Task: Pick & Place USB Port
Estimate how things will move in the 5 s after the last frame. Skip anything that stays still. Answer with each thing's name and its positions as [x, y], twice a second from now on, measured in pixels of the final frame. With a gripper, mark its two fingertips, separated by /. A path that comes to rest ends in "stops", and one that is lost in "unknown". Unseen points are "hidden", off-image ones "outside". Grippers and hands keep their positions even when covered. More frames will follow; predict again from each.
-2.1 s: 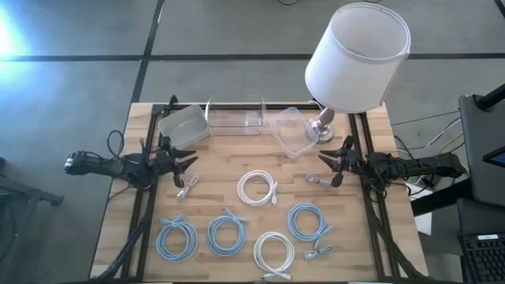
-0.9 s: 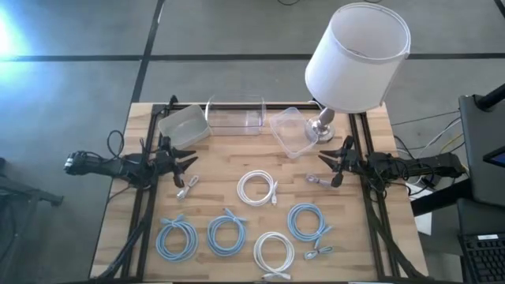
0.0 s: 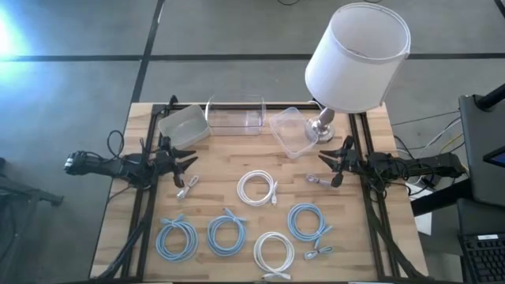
robot's left gripper: [197, 153]/[198, 158] [197, 153]/[198, 157] [196, 153]/[198, 158] [198, 158]/[199, 163] [198, 158]/[199, 164] [198, 157]/[199, 164] [197, 153]/[199, 164] [196, 148]/[199, 159] [202, 153]/[205, 164] [195, 168]/[200, 177] [189, 176]/[194, 185]
robot's right gripper: [318, 155]/[319, 152] [318, 156]/[319, 152] [318, 156]/[319, 152] [318, 155]/[319, 152] [319, 155]/[320, 152] [326, 147]/[326, 145] [330, 143]/[331, 140] [327, 144]/[330, 134] [306, 153]/[309, 143] [300, 156]/[304, 146] [300, 155]/[304, 145]

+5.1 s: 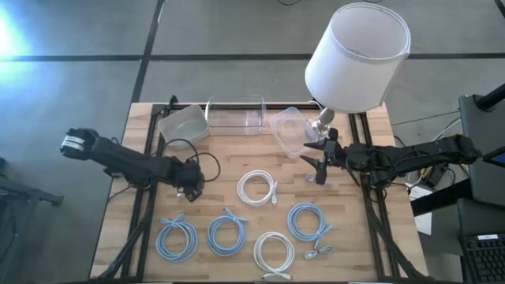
small white USB cable: [188, 187] hidden hidden hidden hidden hidden hidden hidden [184, 137] [184, 137] hidden
robot's left gripper: [188, 177]/[194, 185] [189, 181]/[192, 187] [200, 180]/[201, 181] [207, 154]/[208, 155] [195, 132]/[196, 133] [190, 125]/[191, 127] [190, 128]/[191, 129] [187, 131]/[190, 134] [187, 128]/[191, 132] [199, 117]/[203, 121] [218, 136]/[220, 141]

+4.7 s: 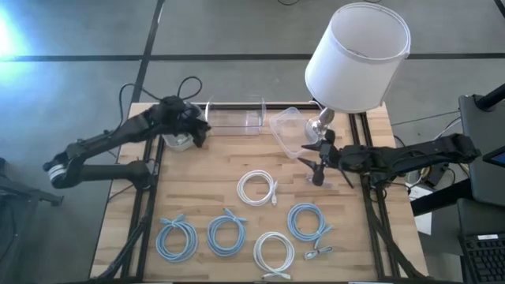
small lilac USB cable: [318, 181] [318, 181] [318, 181] [318, 181] [318, 181] [318, 181] [317, 179] [295, 166] [275, 155] stops
robot's left gripper: [208, 124]/[211, 128] [226, 146]/[227, 151] [229, 156]/[229, 161] [229, 156]/[229, 162] [229, 156]/[229, 162] [229, 156]/[229, 162] [229, 156]/[229, 162] [229, 155]/[230, 160] [237, 155]/[237, 160] [257, 153]/[257, 158] [272, 154]/[272, 160]
robot's right gripper: [298, 158]/[301, 148] [296, 159]/[300, 149] [295, 164]/[297, 155] [300, 181]/[302, 172] [318, 187]/[321, 179] [320, 187]/[324, 180] [319, 182]/[319, 181] [295, 167]/[295, 167] [278, 157]/[278, 157] stops

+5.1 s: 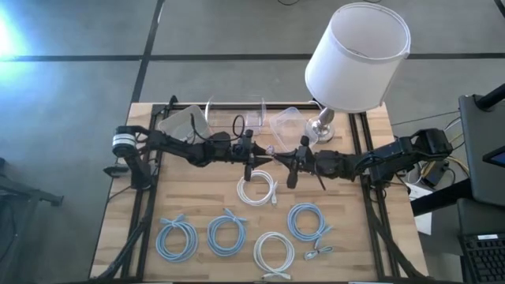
small lilac USB cable: [273, 155] [273, 155] [273, 155] [273, 155] [272, 156] [261, 153] [231, 140] hidden hidden hidden hidden
robot's left gripper: [273, 154]/[273, 159] [272, 154]/[273, 160] [272, 148]/[272, 160] [272, 148]/[272, 155] [271, 151]/[272, 154] [264, 149]/[265, 152] [214, 126]/[216, 128] [185, 121]/[187, 123] [182, 126]/[184, 127] [185, 132]/[188, 135] [186, 127]/[191, 131]

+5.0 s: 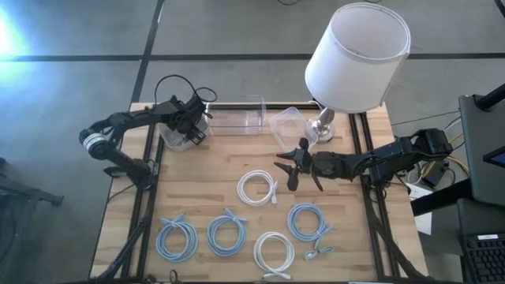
robot's left gripper: [186, 127]/[191, 131] [196, 116]/[201, 120] [220, 123]/[223, 128] [226, 135]/[228, 141] [226, 140]/[228, 145] [228, 147]/[229, 152] stops
robot's right gripper: [274, 162]/[276, 156] [274, 162]/[276, 156] [274, 162]/[276, 156] [274, 162]/[276, 156] [274, 162]/[276, 156] [274, 162]/[276, 156] [274, 165]/[275, 160] [285, 195]/[283, 189] [299, 219]/[296, 213] [318, 240]/[317, 234] [325, 253]/[324, 246]

